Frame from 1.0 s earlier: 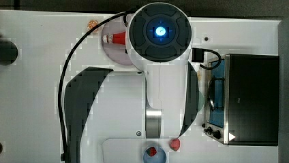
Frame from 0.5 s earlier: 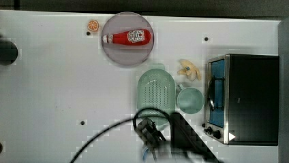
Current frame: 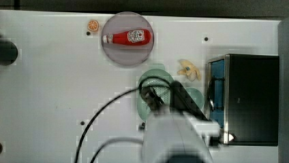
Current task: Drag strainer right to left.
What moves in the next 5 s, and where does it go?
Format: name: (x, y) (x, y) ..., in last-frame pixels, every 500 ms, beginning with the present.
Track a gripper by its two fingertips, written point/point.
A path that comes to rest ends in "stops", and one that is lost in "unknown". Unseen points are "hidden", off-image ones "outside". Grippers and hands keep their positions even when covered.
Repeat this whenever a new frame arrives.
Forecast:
green oval strainer: (156, 96) (156, 96) (156, 96) (156, 97) (154, 98) (143, 100) (122, 98) (113, 98) (98, 99) (94, 94) (81, 95)
gripper: (171, 120)/(153, 95) (158, 124)/(151, 104) (152, 103)/(149, 83) (145, 113)/(142, 95) (140, 107)/(139, 89) (129, 110)/(128, 92) (109, 107)/(108, 90) (99, 108)/(97, 90) (93, 108)/(92, 90) (80, 104)/(80, 86) (61, 105)/(62, 87)

